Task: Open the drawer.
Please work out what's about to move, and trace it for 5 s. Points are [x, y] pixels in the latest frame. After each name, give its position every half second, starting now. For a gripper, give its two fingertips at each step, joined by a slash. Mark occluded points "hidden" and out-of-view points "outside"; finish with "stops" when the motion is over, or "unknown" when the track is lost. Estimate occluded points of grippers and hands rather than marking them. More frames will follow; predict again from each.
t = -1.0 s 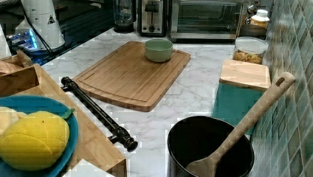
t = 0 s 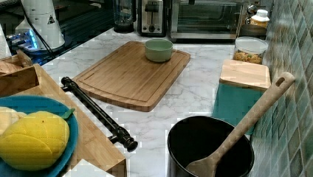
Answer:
black two-finger gripper: outside outside outside [120, 73]/[151, 66] [107, 79]/[141, 73] [96, 86]/[131, 81] [93, 94]/[123, 90] [90, 98]/[122, 94] [98, 106]/[131, 100] [94, 117]/[128, 110] [93, 122]/[128, 118]

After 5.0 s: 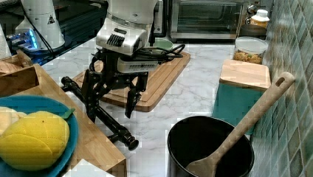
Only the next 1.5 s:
wooden drawer with black handle: [57, 133] [74, 126] [91, 118] [105, 111]
black two-finger gripper: [93, 122]/[128, 118] [110, 114]/[143, 111] [128, 106]/[158, 105] [141, 100]/[170, 100]

